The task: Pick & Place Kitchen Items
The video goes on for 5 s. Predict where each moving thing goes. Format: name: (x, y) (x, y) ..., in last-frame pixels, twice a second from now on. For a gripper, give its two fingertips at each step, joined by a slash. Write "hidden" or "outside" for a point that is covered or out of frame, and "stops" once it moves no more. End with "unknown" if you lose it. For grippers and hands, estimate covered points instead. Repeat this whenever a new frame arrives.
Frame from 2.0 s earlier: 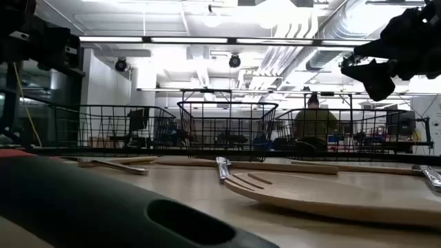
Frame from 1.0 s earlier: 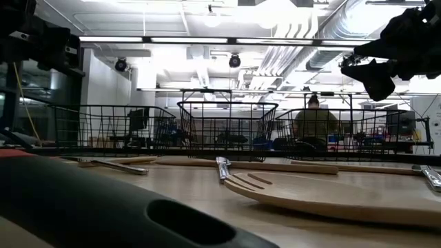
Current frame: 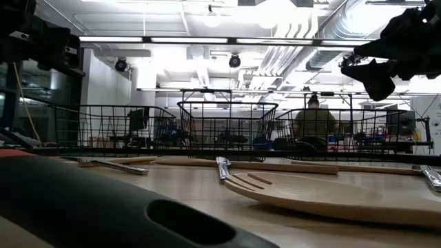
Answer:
robot's right gripper: (354, 56)/(342, 73) (354, 56)/(342, 73) (354, 56)/(342, 73) (353, 48)/(343, 70) (372, 18)/(356, 48) (401, 12)/(380, 45) outside/(417, 63) outside/(424, 83) outside/(394, 108) outside/(402, 159) outside/(399, 177)

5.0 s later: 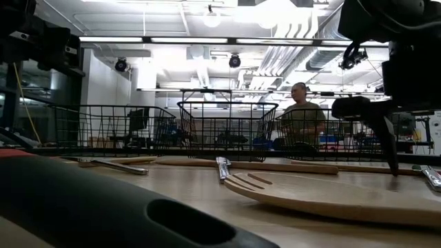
metal table knife: (430, 176) (429, 177) (424, 178) (416, 177) (376, 139) (350, 108) (329, 87) (309, 79) (305, 78) (306, 90) (310, 93)
robot's right gripper: outside/(399, 177) outside/(410, 181) (436, 184)/(428, 183) (433, 177)/(428, 177) (394, 144)/(391, 144) (361, 110)/(360, 110) (315, 81)/(315, 81) (303, 79)/(304, 79) (301, 76)/(301, 76) (300, 90)/(301, 90) (295, 80)/(296, 80)

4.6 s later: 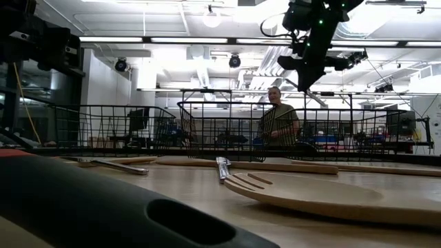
metal table knife: (306, 93) (311, 93) (317, 94) (322, 94) (325, 108) (326, 120) (322, 128) (318, 131) (317, 142) (316, 153) (316, 154)
robot's right gripper: (301, 90)/(302, 90) (296, 78)/(297, 78) (314, 79)/(315, 79) (327, 92)/(328, 92) (330, 107)/(330, 107) (328, 120)/(328, 119) (320, 129)/(321, 128) (316, 132)/(316, 132) (316, 133)/(318, 132) (311, 116)/(314, 115) (305, 84)/(307, 85)

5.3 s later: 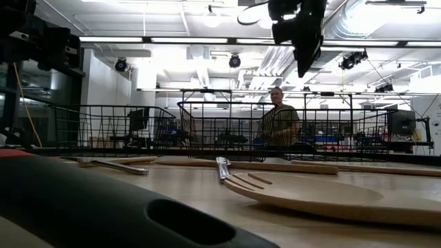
robot's right gripper: (302, 75)/(302, 77) (322, 54)/(318, 60) (378, 58)/(367, 64) outside/(433, 59) outside outside outside outside outside outside outside

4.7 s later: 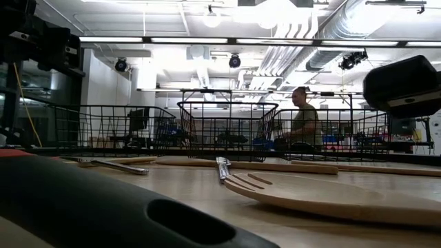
slim metal utensil: hidden hidden (327, 74) (314, 80) (314, 92) (313, 107) (311, 127) (312, 139) (314, 144) (314, 149) (314, 154)
robot's right gripper: outside outside/(435, 89) (305, 67)/(304, 68) (281, 75)/(281, 75) (281, 79)/(282, 78) (297, 103)/(298, 102) (300, 130)/(300, 130) (299, 141)/(300, 141) (299, 143)/(301, 143) (300, 143)/(301, 143) (295, 142)/(301, 141)

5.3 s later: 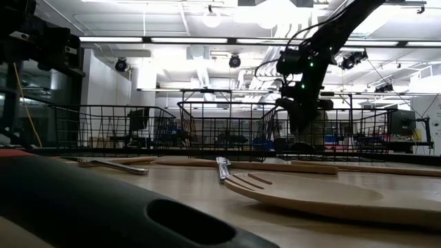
wooden spatula: (372, 169) (372, 169) (372, 169) (372, 169) (372, 169) (372, 169) (372, 169) (373, 169) (375, 167) (373, 151) (367, 116)
robot's right gripper: (292, 132)/(299, 131) (283, 108)/(289, 110) (281, 93)/(286, 96) (307, 96)/(311, 100) (349, 108)/(349, 111) (331, 137)/(328, 139) (322, 160)/(324, 160) (323, 174)/(327, 172) (328, 174)/(330, 174) (320, 149)/(322, 151) (298, 97)/(301, 100)

